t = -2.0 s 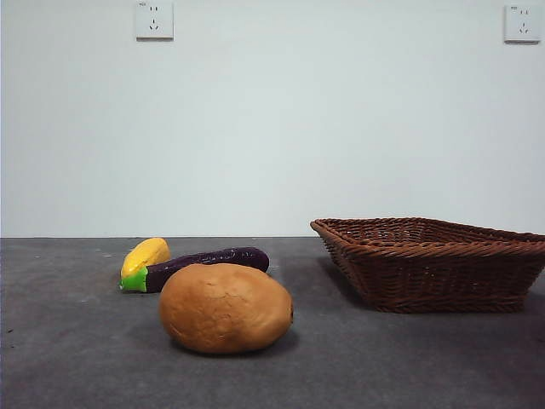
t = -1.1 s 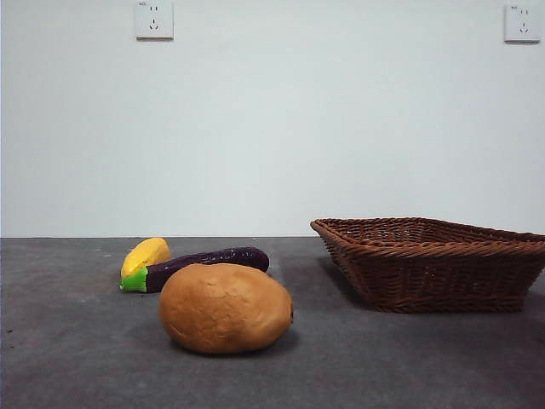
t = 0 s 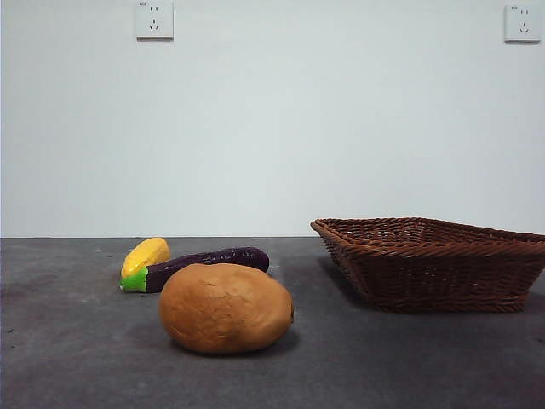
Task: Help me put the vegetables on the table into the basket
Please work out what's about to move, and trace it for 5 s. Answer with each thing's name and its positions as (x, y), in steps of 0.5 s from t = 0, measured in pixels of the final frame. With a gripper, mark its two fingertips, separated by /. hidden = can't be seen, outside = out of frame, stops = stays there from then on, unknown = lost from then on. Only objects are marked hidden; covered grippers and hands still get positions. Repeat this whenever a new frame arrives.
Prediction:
brown wicker basket: (433, 264) (433, 264) (433, 264) (433, 264) (432, 264) (437, 242) (463, 138) (466, 70) (466, 68) (466, 69) (485, 105)
yellow corn cob: (145, 258) (145, 258) (145, 258) (145, 258) (145, 258) (145, 258) (145, 258) (145, 258) (145, 258) (142, 258) (207, 94)
left gripper: outside (7, 27)/(9, 23) (42, 67)/(46, 63) (74, 119)/(79, 115) (97, 143)/(102, 139) (128, 136)/(132, 131) (181, 130)/(194, 123) (132, 202)/(183, 190) (118, 261)/(180, 255) (127, 259)/(159, 260) (186, 91)/(229, 93)
right gripper: outside outside outside (479, 168)/(536, 187) (456, 221)/(512, 235) (489, 219)/(499, 218) (521, 124)/(532, 124) outside outside outside outside

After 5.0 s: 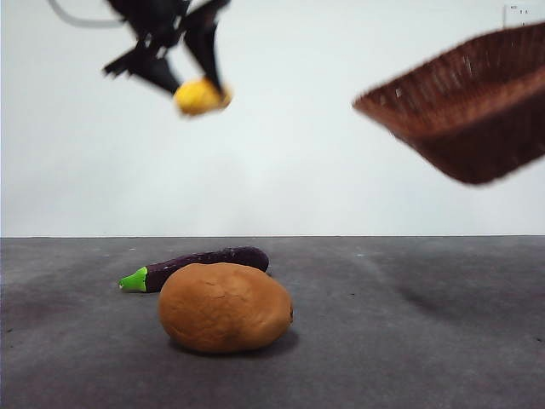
brown wicker basket: (488, 102) (426, 138) (403, 134) (432, 156) (483, 163) (486, 159) (486, 161) (486, 161) (483, 161) (444, 147) (443, 147)
yellow corn cob: (202, 96) (294, 77) (313, 140) (347, 164) (414, 169) (417, 164) (419, 164) (419, 164) (413, 166) (362, 148) (360, 148)
brown potato: (226, 308) (226, 308) (226, 308) (226, 308) (226, 308) (226, 308) (225, 308) (259, 224) (392, 17) (440, 117) (427, 140)
left gripper: (181, 94)/(223, 96) (262, 75)/(318, 60) (255, 114)/(326, 75) (207, 70)/(265, 26) (199, 192)/(217, 178) (232, 248)/(240, 248) (220, 311)/(223, 322) (236, 220)/(273, 231) (356, 28)/(406, 18) (403, 129)/(486, 107) (367, 129)/(473, 87)
right gripper: outside (481, 95)/(493, 92) (455, 91)/(467, 88) (479, 123)/(490, 119) (543, 137)/(543, 134) (543, 132)/(543, 129) (543, 132)/(543, 129) (543, 132)/(543, 129) (543, 131)/(543, 128) (513, 104)/(525, 101) (507, 106)/(519, 103)

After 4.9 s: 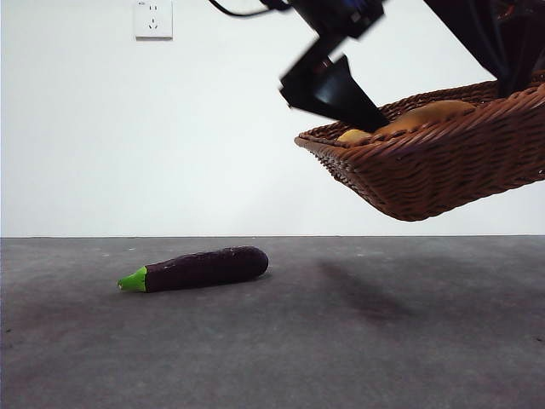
brown wicker basket: (443, 147) (444, 148) (444, 149) (444, 149) (443, 149) (442, 148) (427, 126) (423, 140) (438, 198) (444, 253) (427, 259)
yellow corn cob: (360, 147) (361, 149) (362, 150) (362, 150) (361, 150) (359, 148) hidden hidden (349, 193) (363, 238) (352, 241)
brown potato: (427, 140) (428, 143) (429, 144) (429, 144) (428, 144) (424, 144) hidden hidden (409, 196) (411, 253) (394, 256)
purple eggplant with green stem: (196, 270) (196, 270) (196, 270) (196, 270) (205, 221) (278, 93) (357, 58) (390, 110) (409, 178) (417, 230) (402, 238)
left gripper: (392, 128)/(504, 78) (199, 141)/(254, 148) (181, 223)/(225, 238) (178, 273)/(206, 289) (197, 223)/(218, 228) (264, 95)/(296, 87) (337, 55)/(377, 17) (301, 35)/(346, 4) (247, 9)/(294, 0) outside outside
right gripper: (507, 106)/(519, 102) (506, 108)/(518, 105) (506, 109)/(518, 106) (507, 110)/(519, 107) (505, 109)/(517, 106) (501, 108)/(513, 105) (488, 90)/(500, 87) (479, 106)/(491, 102) (484, 166)/(495, 163) (485, 230)/(495, 229) (465, 230)/(487, 235)

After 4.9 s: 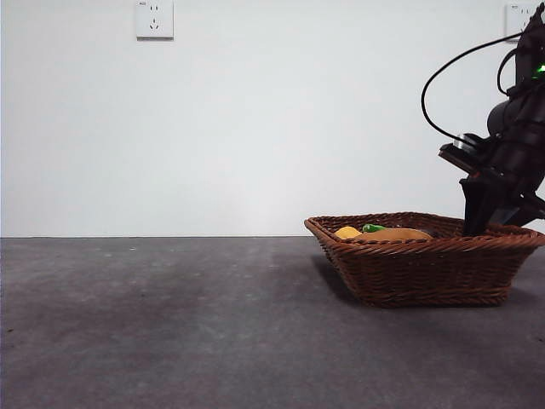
right gripper: (468, 239)/(478, 238) (457, 198)/(521, 223) outside outside outside (535, 23)/(543, 34) (502, 7)/(543, 17) stops

